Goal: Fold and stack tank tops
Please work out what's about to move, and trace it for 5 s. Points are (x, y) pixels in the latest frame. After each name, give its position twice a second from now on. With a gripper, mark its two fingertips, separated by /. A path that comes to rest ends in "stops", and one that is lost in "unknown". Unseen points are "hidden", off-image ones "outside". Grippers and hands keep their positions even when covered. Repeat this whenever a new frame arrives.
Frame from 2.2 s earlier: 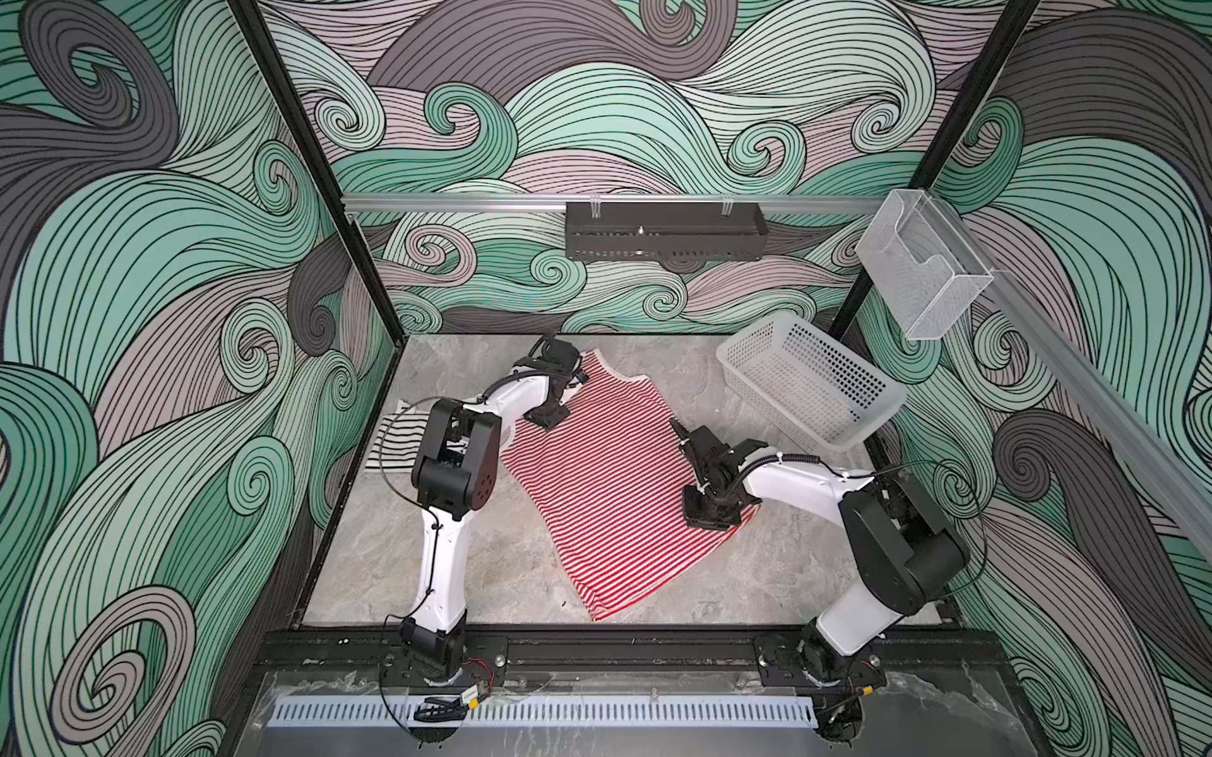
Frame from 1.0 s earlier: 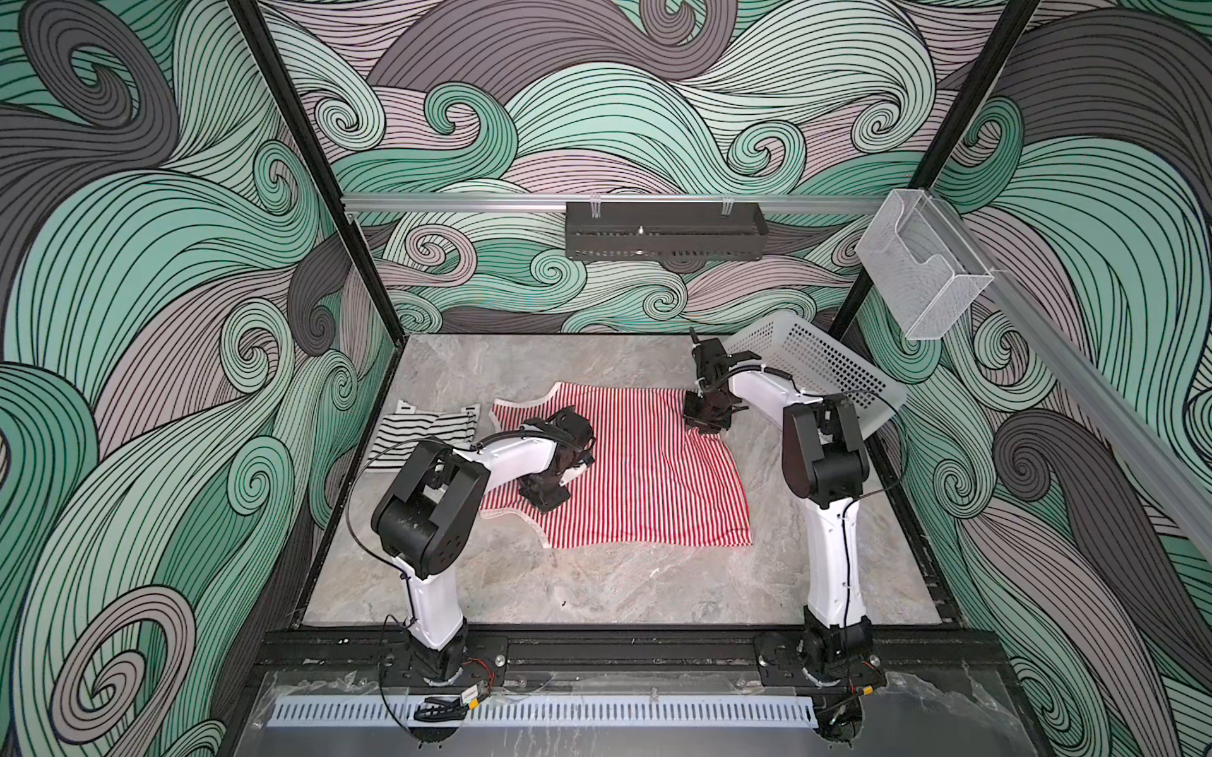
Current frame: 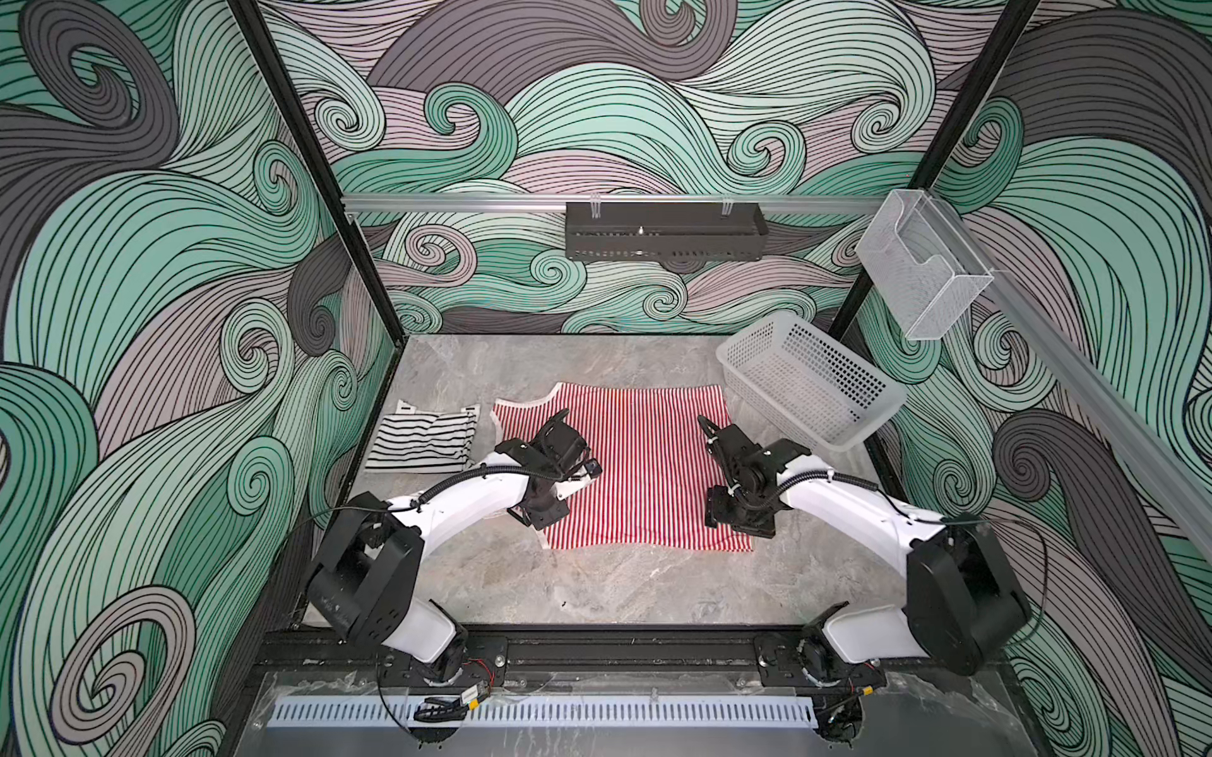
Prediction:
robot's left gripper: (542, 500)/(548, 512) (555, 521)/(561, 535) (560, 521)/(565, 535) (559, 525)/(565, 538) (557, 533)/(561, 546) (554, 539)/(558, 552) (548, 548)/(549, 551) (557, 552)/(557, 552) (550, 510)/(550, 510) (551, 475)/(551, 475) (542, 458)/(545, 463)
robot's right gripper: (710, 524)/(747, 531) (742, 545)/(776, 564) (737, 541)/(765, 557) (744, 551)/(760, 559) (748, 550)/(748, 551) (746, 534)/(746, 534) (746, 531)/(746, 531) (753, 524)/(754, 525) (743, 481)/(743, 481) (740, 467)/(740, 467) (730, 456)/(738, 462)

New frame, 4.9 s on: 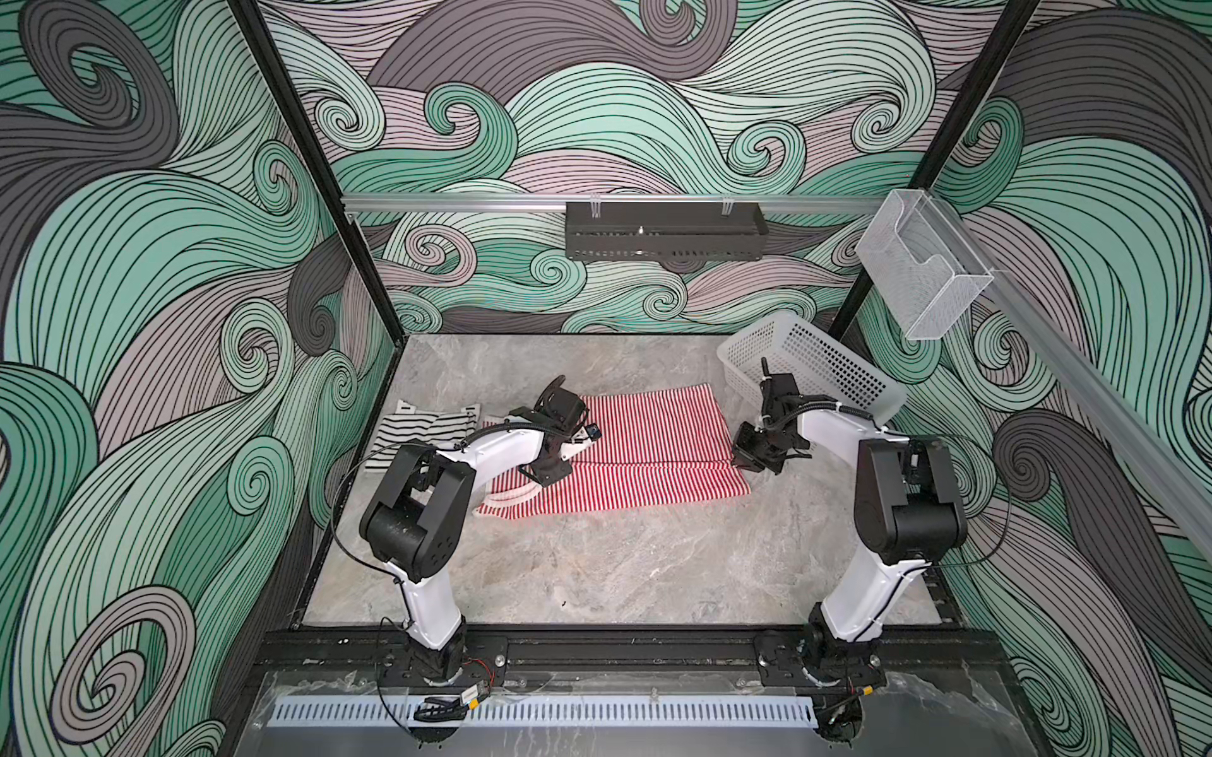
red and white striped tank top: (614, 452) (614, 451) (614, 450) (615, 456) (625, 502) stops
robot's left gripper: (545, 464)/(546, 466) (532, 451)/(537, 459) (505, 493)/(508, 497) (491, 498)/(494, 502) (480, 543)/(482, 548) (492, 504)/(495, 510) (547, 504)/(549, 510) (547, 496)/(550, 504) (561, 419)/(568, 426) stops
robot's right gripper: (733, 463)/(736, 465) (708, 453)/(714, 457) (703, 481)/(703, 481) (702, 490)/(709, 492) (714, 548)/(725, 552) (730, 529)/(743, 534) (745, 516)/(752, 519) (737, 477)/(751, 483) (734, 449)/(749, 454) (732, 443)/(746, 448) (731, 439)/(742, 443)

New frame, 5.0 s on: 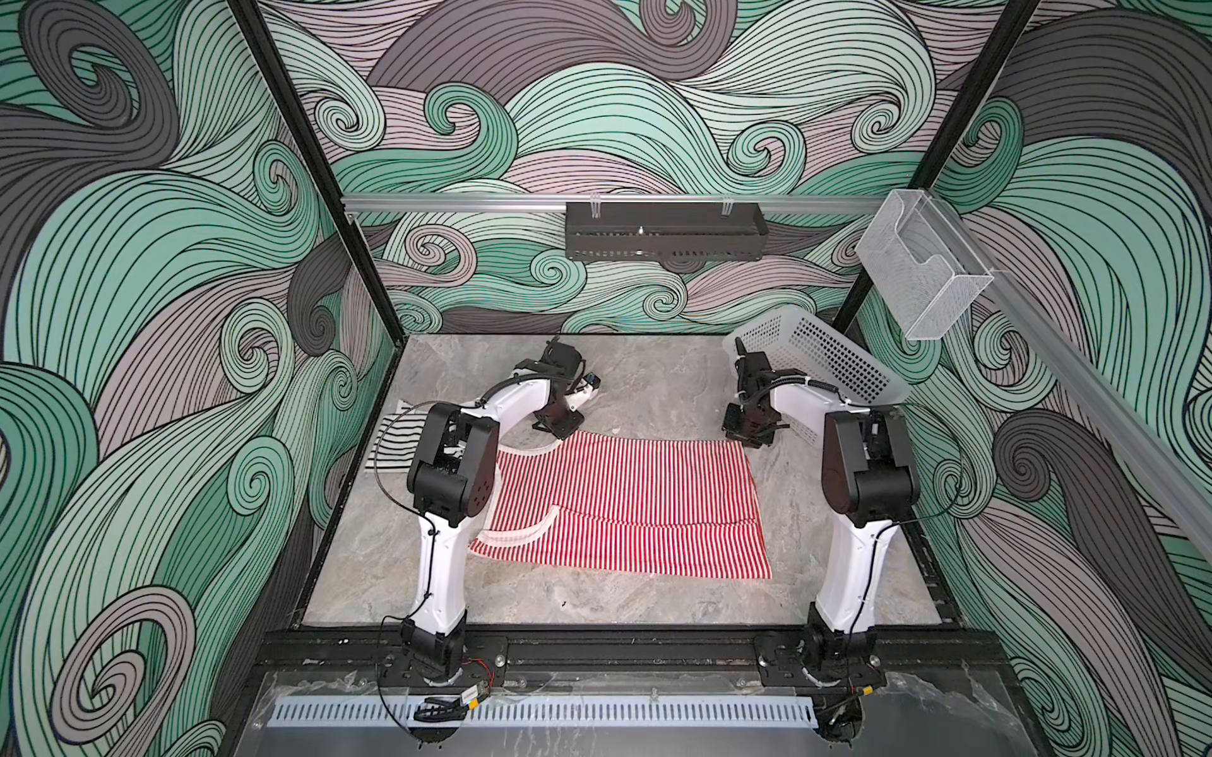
robot's left gripper: (560, 425)/(568, 432) (563, 427)/(572, 434) (566, 431)/(566, 432) (562, 435)/(562, 435) (556, 457)/(556, 457) (557, 487)/(557, 487) (555, 497)/(558, 500) (564, 468)/(569, 473) (564, 508)/(567, 512) (537, 443)/(541, 448) (503, 467)/(507, 471)
robot's right gripper: (731, 439)/(742, 443) (733, 441)/(733, 441) (738, 431)/(739, 431) (748, 449)/(748, 449) (750, 469)/(751, 469) (753, 492)/(753, 492) (752, 503)/(756, 504) (744, 494)/(745, 495) (733, 520)/(733, 520) stops

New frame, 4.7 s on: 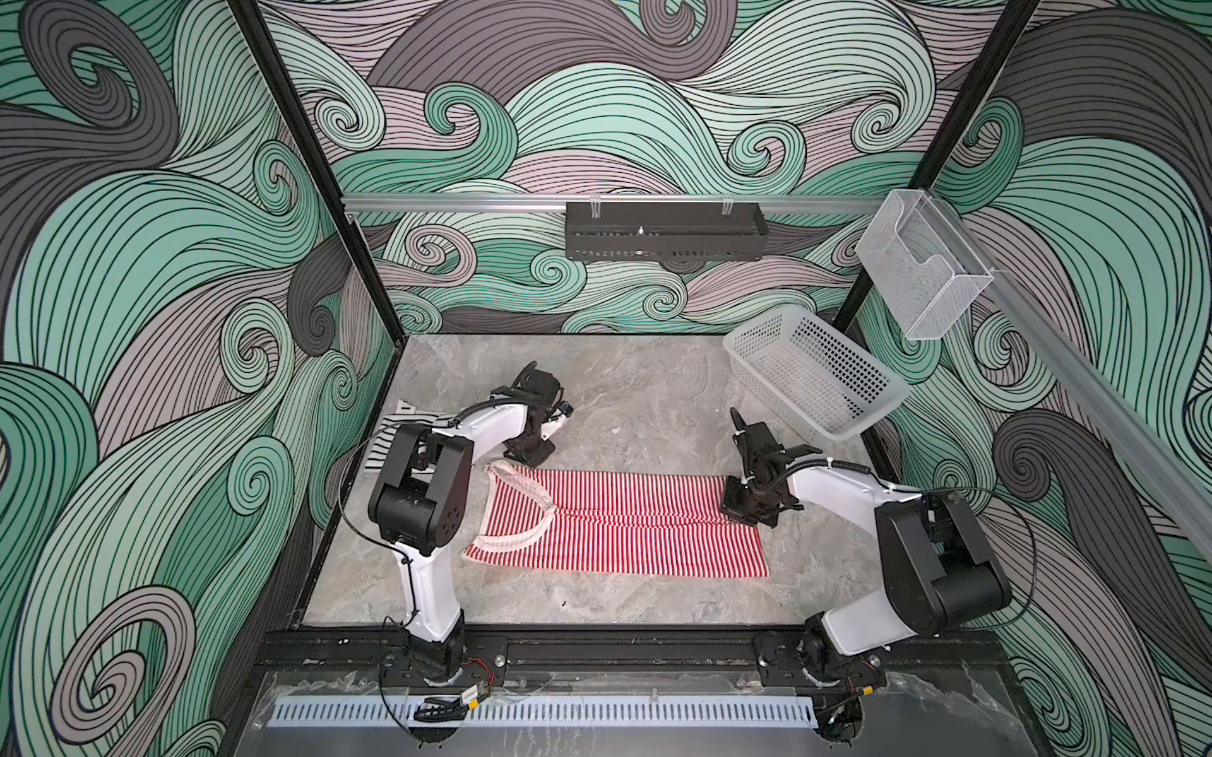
red and white striped tank top: (619, 522) (619, 522) (611, 512) (603, 483) (607, 487) (611, 491) (605, 475) (599, 466) stops
robot's left gripper: (524, 453)/(529, 457) (498, 474)/(502, 477) (498, 455)/(502, 459) (530, 382)/(533, 386) (533, 382)/(538, 386) (536, 455)/(541, 460) (562, 405)/(566, 410) (566, 381)/(570, 386) (550, 424)/(554, 431) (548, 491)/(552, 500) (558, 518)/(561, 527)
robot's right gripper: (729, 518)/(730, 518) (729, 519)/(730, 519) (725, 510)/(725, 510) (702, 514)/(702, 514) (698, 509)/(702, 509) (690, 501)/(692, 501) (683, 519)/(685, 520) (643, 540)/(649, 540) (649, 556)/(671, 559) (644, 571)/(663, 577) (643, 569)/(660, 576)

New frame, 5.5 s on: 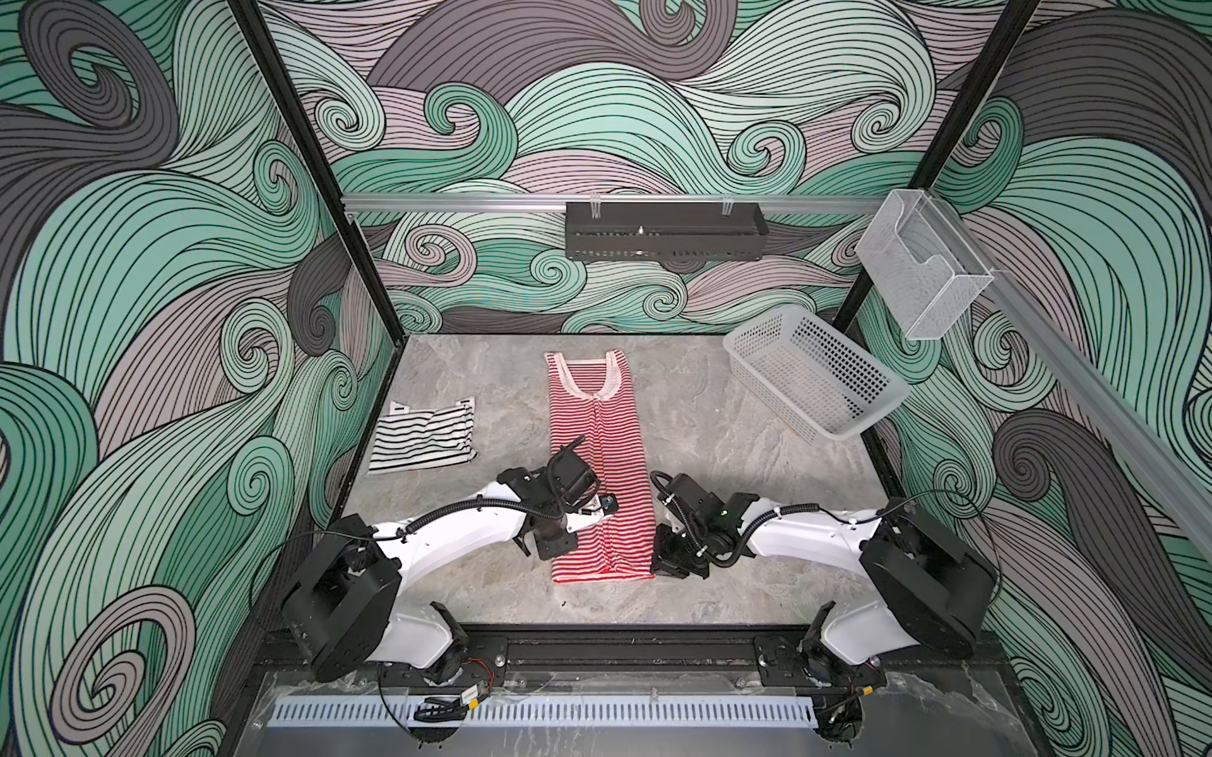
red and white striped tank top: (597, 467) (597, 467) (597, 466) (598, 464) (598, 465) (599, 467) (606, 459) (598, 440) (594, 429) stops
robot's left gripper: (562, 531)/(564, 540) (565, 564)/(567, 575) (564, 576)/(565, 587) (569, 558)/(571, 577) (568, 561)/(569, 580) (580, 573)/(580, 573) (600, 558)/(600, 558) (579, 463)/(579, 463) (561, 432)/(561, 433) (550, 433)/(553, 436) (538, 394)/(547, 404)
robot's right gripper: (653, 571)/(653, 571) (653, 566)/(654, 566) (661, 556)/(661, 556) (661, 557)/(661, 557) (661, 557)/(661, 557) (670, 540)/(671, 541) (690, 501)/(690, 501) (657, 431)/(657, 431) (624, 405)/(624, 405) (618, 405)/(624, 407) (622, 415)/(634, 420)

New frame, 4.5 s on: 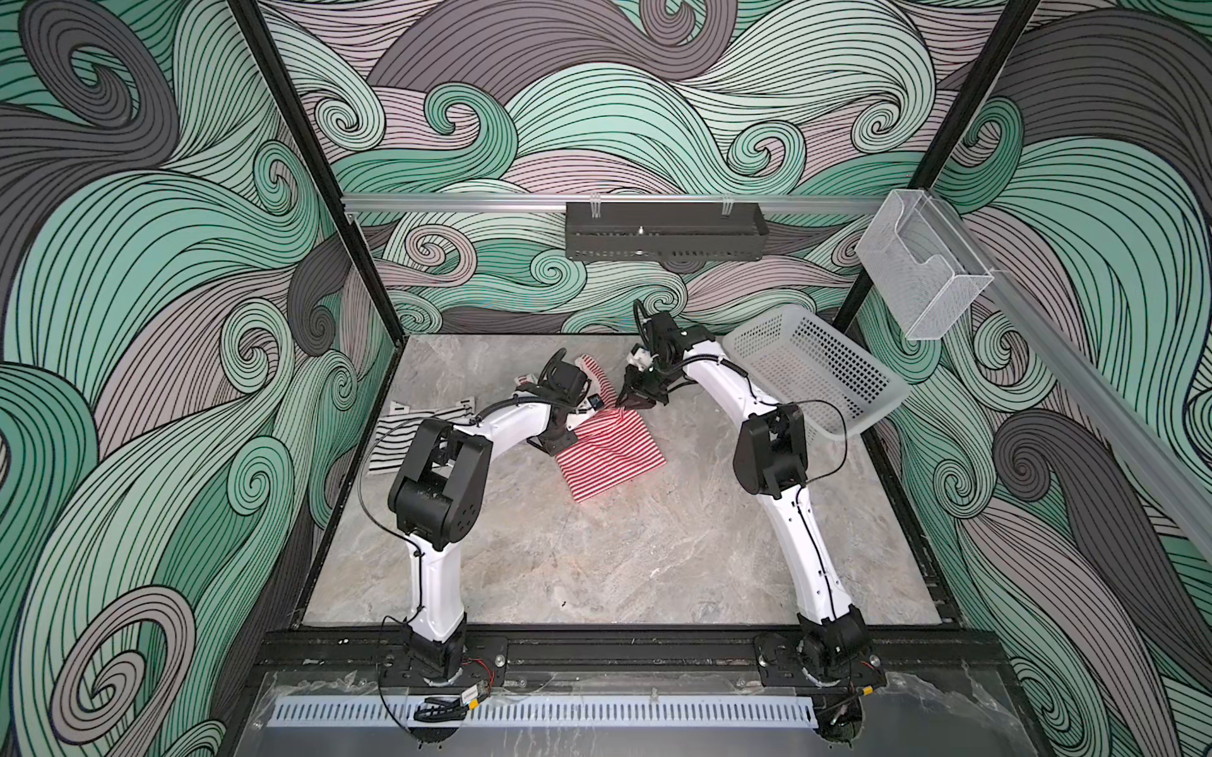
red and white striped tank top: (593, 428) (593, 428) (593, 427) (592, 426) (592, 430) (600, 452) stops
robot's left gripper: (550, 433)/(553, 436) (538, 394)/(547, 404) (568, 439)/(574, 448) (555, 417)/(561, 425) (544, 413)/(550, 421) (556, 457)/(561, 468) (564, 499)/(568, 516) (566, 502)/(572, 522) (567, 511)/(572, 531) (563, 519)/(566, 533) (566, 525)/(566, 525)
robot's right gripper: (618, 405)/(624, 407) (622, 415)/(634, 420) (636, 457)/(641, 459) (634, 454)/(641, 456) (632, 465)/(639, 467) (628, 511)/(638, 512) (640, 514)/(662, 520) (646, 515)/(664, 522) (651, 513)/(655, 515) (646, 509)/(657, 515) (653, 521)/(665, 527)

